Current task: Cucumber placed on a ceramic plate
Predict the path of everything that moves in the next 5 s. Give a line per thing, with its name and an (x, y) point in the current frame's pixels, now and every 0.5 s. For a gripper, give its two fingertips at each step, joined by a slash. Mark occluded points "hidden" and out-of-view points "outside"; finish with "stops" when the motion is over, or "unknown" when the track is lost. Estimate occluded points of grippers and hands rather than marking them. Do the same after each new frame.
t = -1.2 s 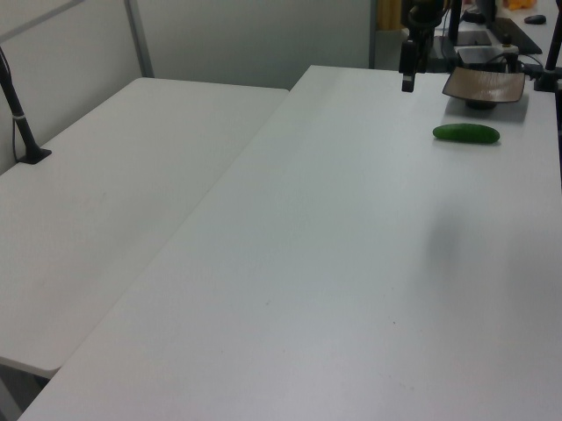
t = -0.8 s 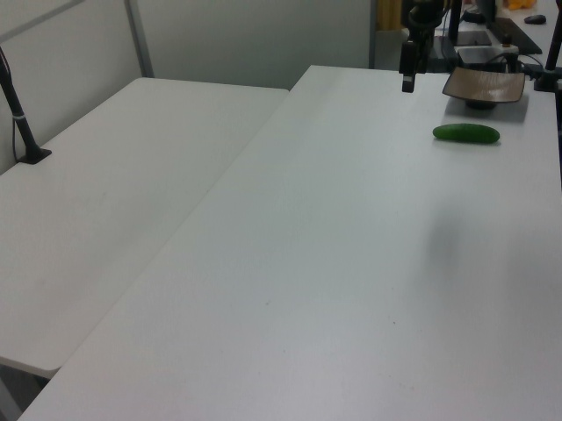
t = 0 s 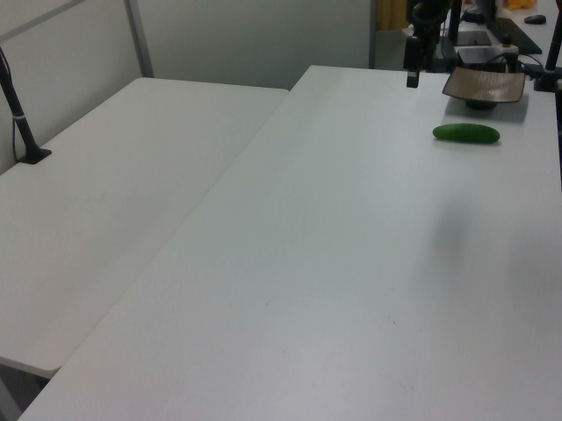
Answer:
black two-finger gripper: (412, 86)/(426, 69) (424, 91)/(437, 73) (433, 95)/(446, 77) (439, 106)/(451, 87) (442, 127)/(454, 105) (444, 135)/(458, 113) (449, 142)/(462, 121) (454, 144)/(464, 125) (456, 143)/(462, 131) stops

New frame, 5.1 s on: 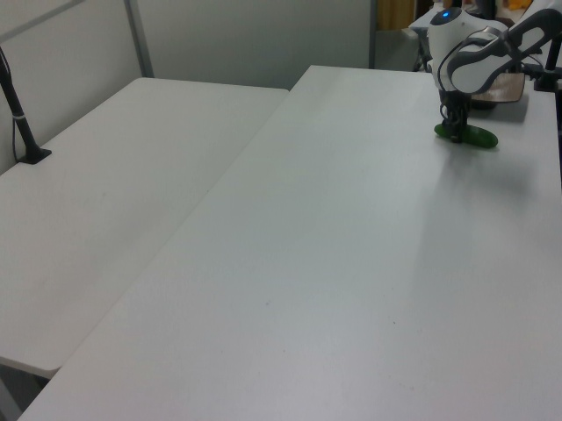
green cucumber: (466, 135) (463, 119) (473, 98) (490, 87) (496, 86) (495, 86) (492, 88) (485, 91) (486, 91) stops
black two-finger gripper: (456, 142)/(462, 130) (452, 125)/(459, 113) (463, 103)/(470, 93) (479, 91)/(486, 82) (485, 90)/(492, 81) (481, 91)/(494, 79) (476, 90)/(495, 76) (469, 84)/(490, 73) (460, 70)/(483, 62) (454, 51)/(475, 44) (434, 68)/(450, 57)

